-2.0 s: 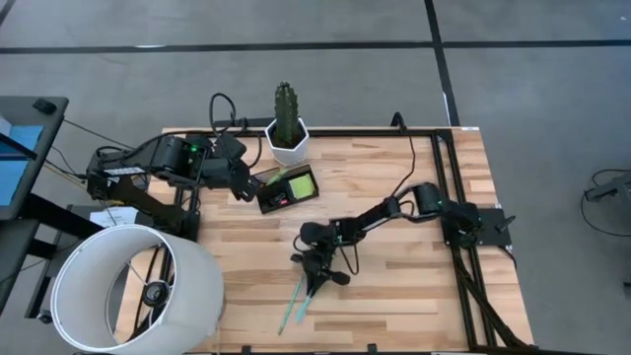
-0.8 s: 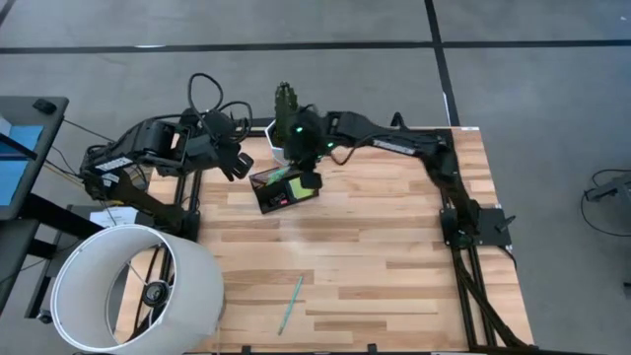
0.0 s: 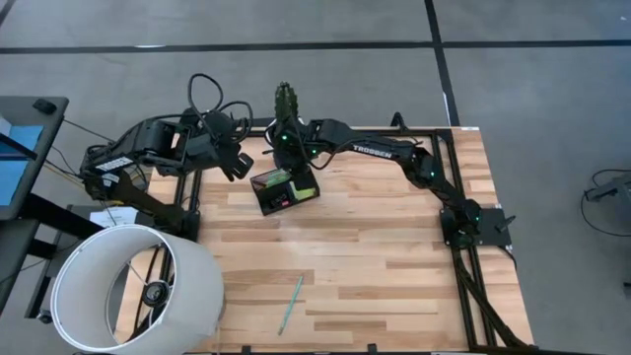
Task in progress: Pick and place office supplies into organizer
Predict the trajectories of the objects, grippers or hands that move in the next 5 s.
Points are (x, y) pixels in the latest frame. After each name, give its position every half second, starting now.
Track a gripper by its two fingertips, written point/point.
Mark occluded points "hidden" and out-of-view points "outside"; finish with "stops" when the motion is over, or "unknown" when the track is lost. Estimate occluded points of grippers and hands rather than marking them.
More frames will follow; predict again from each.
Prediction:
robot's left gripper: (234, 132)/(240, 137) (234, 132)/(240, 137) (234, 132)/(240, 137) (234, 132)/(240, 137) (234, 132)/(240, 137) (235, 133)/(241, 139) (244, 145)/(249, 151) (243, 149)/(249, 155) (242, 155)/(248, 161) stops
robot's right gripper: (286, 171)/(284, 166) (292, 169)/(290, 162) (302, 175)/(302, 175) (285, 168)/(285, 168) (286, 185)/(286, 185) (302, 192)/(302, 192) (360, 229)/(360, 229) (314, 272)/(312, 271) (298, 289)/(289, 284) (292, 304)/(284, 301) (297, 298)/(290, 295)

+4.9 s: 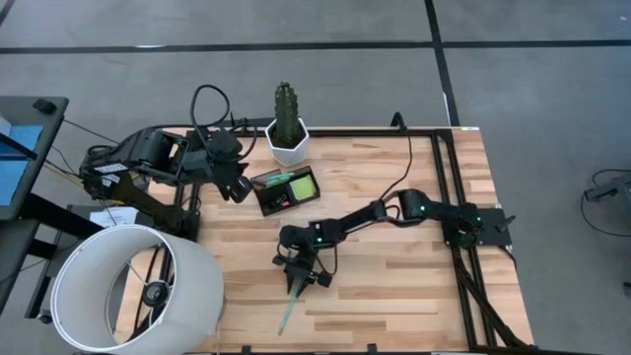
teal pencil: (291, 305) (288, 303) (286, 272) (284, 196) (290, 165) (286, 169) (279, 176) (276, 179) stops
robot's left gripper: (242, 158)/(248, 164) (242, 158)/(247, 164) (242, 157)/(247, 163) (240, 149)/(246, 155) (239, 145)/(245, 151) (239, 144)/(245, 150) (239, 144)/(245, 150) (239, 144)/(244, 151) (231, 139)/(236, 146) (210, 165)/(214, 171) (239, 197)/(240, 201)
robot's right gripper: (296, 298)/(289, 295) (297, 298)/(294, 297) (287, 290)/(286, 290) (286, 192)/(286, 191) (301, 156)/(301, 155) (294, 167)/(294, 167) (289, 176)/(289, 175) (282, 177)/(279, 172) (300, 173)/(297, 166) (394, 198)/(387, 193) (412, 165)/(412, 160)

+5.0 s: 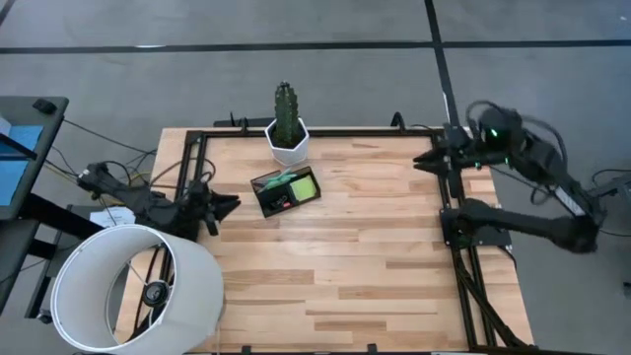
robot's right gripper: (412, 165)/(412, 160) (409, 158)/(410, 155) (396, 175)/(398, 172) (393, 180)/(395, 178) stops

